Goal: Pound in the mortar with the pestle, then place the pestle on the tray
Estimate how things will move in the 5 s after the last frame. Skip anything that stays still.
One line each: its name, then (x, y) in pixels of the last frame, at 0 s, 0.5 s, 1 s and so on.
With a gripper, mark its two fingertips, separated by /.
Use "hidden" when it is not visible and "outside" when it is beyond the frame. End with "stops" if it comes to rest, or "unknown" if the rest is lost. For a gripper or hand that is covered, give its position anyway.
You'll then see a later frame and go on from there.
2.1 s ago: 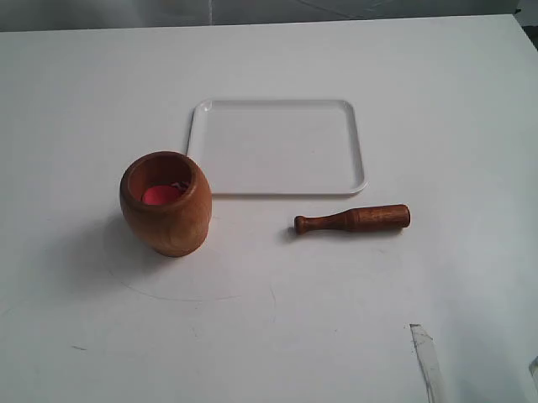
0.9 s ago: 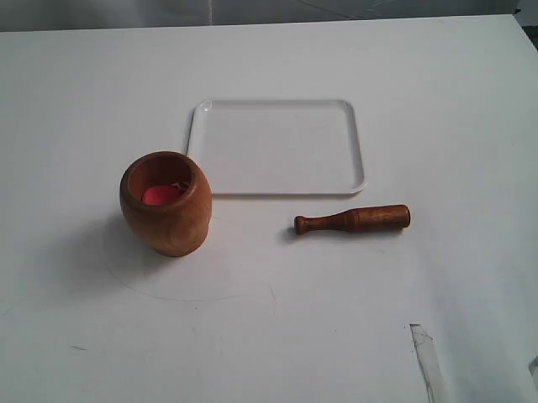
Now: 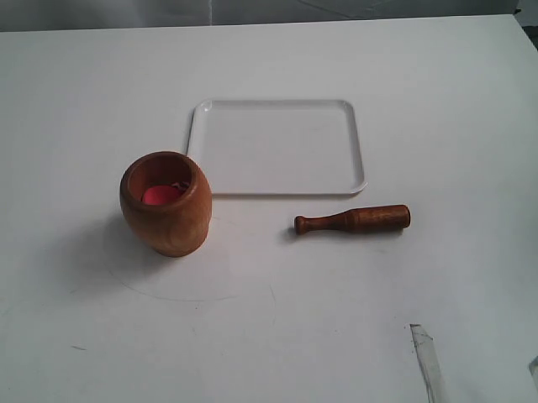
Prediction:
brown wooden pestle: (352, 219) (352, 219) (352, 219) (352, 219) (352, 219) (354, 220) (359, 225) (357, 221) (357, 222) (358, 223) (360, 180)
robot's right gripper: outside outside (411, 180)/(411, 180) (350, 216)/(350, 216) (340, 216)/(346, 178) (339, 242)/(342, 207) (337, 247)/(339, 212) (324, 241)/(327, 211) (322, 238)/(326, 207) (321, 237)/(323, 222) (315, 187)/(319, 173)

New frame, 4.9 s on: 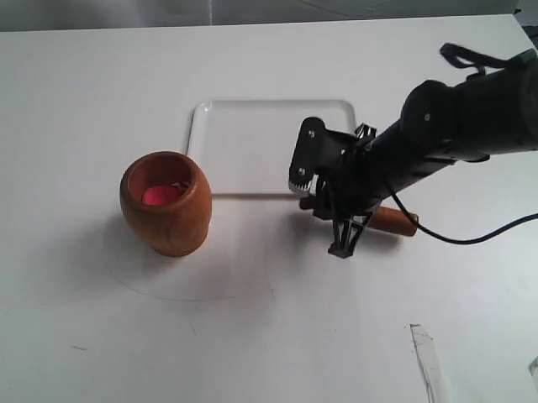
brown wooden pestle: (361, 214) (327, 70) (190, 50) (133, 115) (140, 144) (130, 148) (94, 71) (129, 160) (89, 84) (129, 165) (192, 78)
robot's right gripper: (319, 215)/(322, 201) (296, 30)/(311, 13) outside (90, 81)/(109, 69) (100, 106)/(118, 95) (85, 109)/(102, 96) (32, 12)/outside (83, 130)/(99, 116) (33, 45)/(54, 28) (89, 142)/(104, 127) outside

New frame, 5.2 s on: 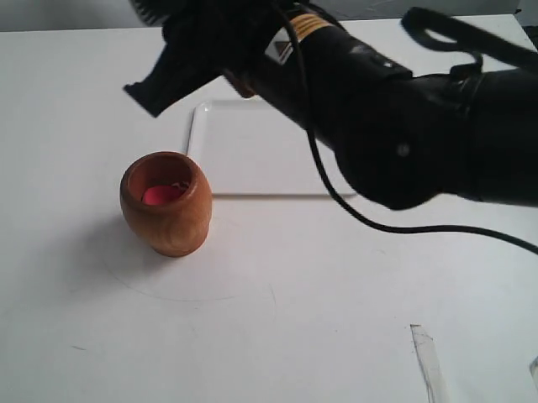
brown wooden pestle: (217, 44) (313, 116) (305, 145) (285, 151) (273, 166) (263, 178) stops
robot's right gripper: outside (294, 111)/(306, 101) (266, 124)/(277, 116) (255, 127)/(277, 111) (263, 13)/(263, 13) (292, 139)/(292, 139) (324, 178)/(324, 178) (424, 154)/(424, 154) outside outside outside

